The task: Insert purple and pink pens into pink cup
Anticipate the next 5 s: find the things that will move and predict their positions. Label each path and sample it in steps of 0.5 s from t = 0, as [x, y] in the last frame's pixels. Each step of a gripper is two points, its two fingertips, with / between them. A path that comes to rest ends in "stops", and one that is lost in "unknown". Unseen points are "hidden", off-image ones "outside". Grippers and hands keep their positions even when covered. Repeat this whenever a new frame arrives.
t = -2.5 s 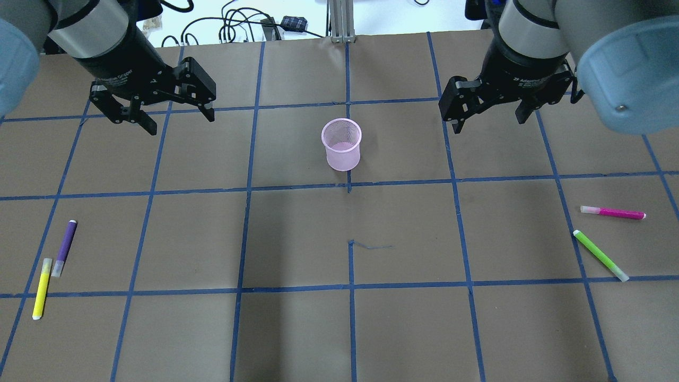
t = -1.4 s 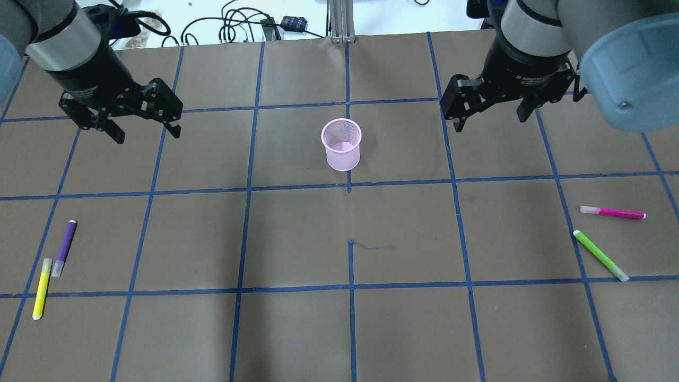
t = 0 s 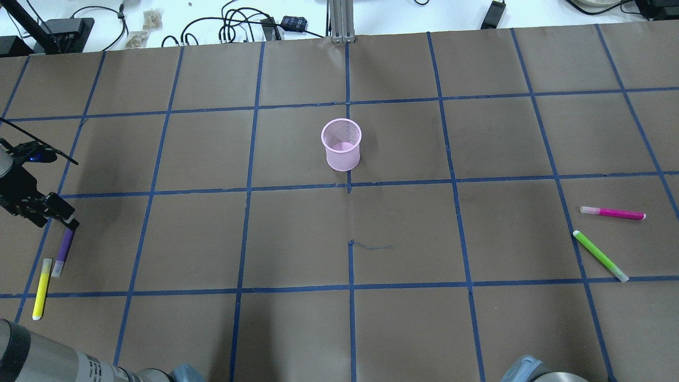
purple pen: [65, 248] [65, 248] [65, 248] [66, 245] [67, 230] [70, 219] [75, 214] [79, 209] [81, 203] [84, 197] [87, 191]
pink pen: [613, 213] [613, 213] [613, 213] [613, 213] [613, 213] [613, 214] [614, 215] [609, 211] [579, 185] [549, 160] [509, 137]
robot's left gripper: [47, 225]/[77, 228] [52, 232]/[79, 234] [61, 235]/[80, 236] [71, 236]/[76, 236] [71, 215]/[77, 216] [75, 206]/[80, 207] [80, 201]/[86, 202] [83, 197]/[89, 198] [80, 194]/[86, 195] [83, 186]/[89, 187] [91, 177]/[97, 178]
robot's right gripper: outside outside/[676, 165] [660, 215]/[639, 179] [657, 232]/[638, 198] [641, 235]/[627, 203] [638, 229]/[626, 198] [636, 227]/[625, 199] [632, 219]/[628, 209] [654, 198]/[653, 190] [628, 162]/[627, 154] [532, 139]/[534, 132]

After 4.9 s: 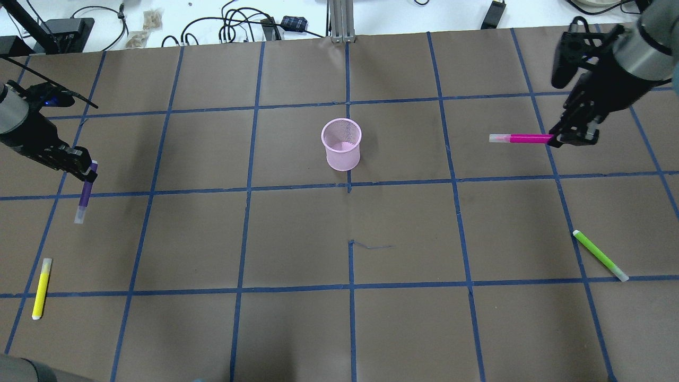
purple pen: [86, 192] [90, 188] [92, 186] [93, 184] [97, 177] [111, 164] [163, 143] [235, 103] [293, 81] [318, 89] [332, 103]
pink pen: [524, 139] [442, 127] [374, 125] [353, 134] [348, 139] [345, 141] stops
robot's left gripper: [89, 179]/[95, 180] [94, 173]/[100, 174] [96, 172]/[102, 173] [95, 172]/[101, 172] [95, 169]/[101, 170] [110, 150]/[117, 150] [159, 131]/[165, 130] [227, 84]/[234, 81] [286, 58]/[292, 55] [309, 72]/[315, 70] [326, 90]/[332, 89]
robot's right gripper: [552, 144]/[553, 137] [461, 128]/[465, 120] [385, 130]/[389, 122] [361, 141]/[364, 133] [352, 142]/[356, 135] [350, 140]/[361, 114] [380, 111]/[409, 78] [448, 130]/[496, 109] [477, 121]/[532, 114] stops

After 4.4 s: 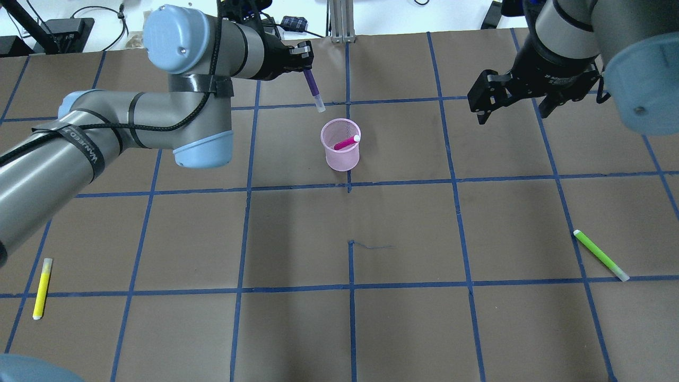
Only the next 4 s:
purple pen: [313, 85] [330, 99] [331, 111] [341, 131] [337, 136] stops
robot's left gripper: [303, 66]/[309, 64] [325, 87]/[332, 85] [324, 97]/[331, 96] [324, 106]/[332, 105] [308, 99]/[343, 93] [277, 108]/[317, 99] [200, 137]/[246, 132] [167, 126]/[218, 123] [154, 119]/[208, 117]
robot's right gripper: [482, 119]/[539, 114] [480, 120]/[536, 115] [480, 122]/[536, 117] [481, 123]/[537, 118] [480, 124]/[536, 119] [479, 125]/[535, 119] [477, 129]/[533, 124] stops

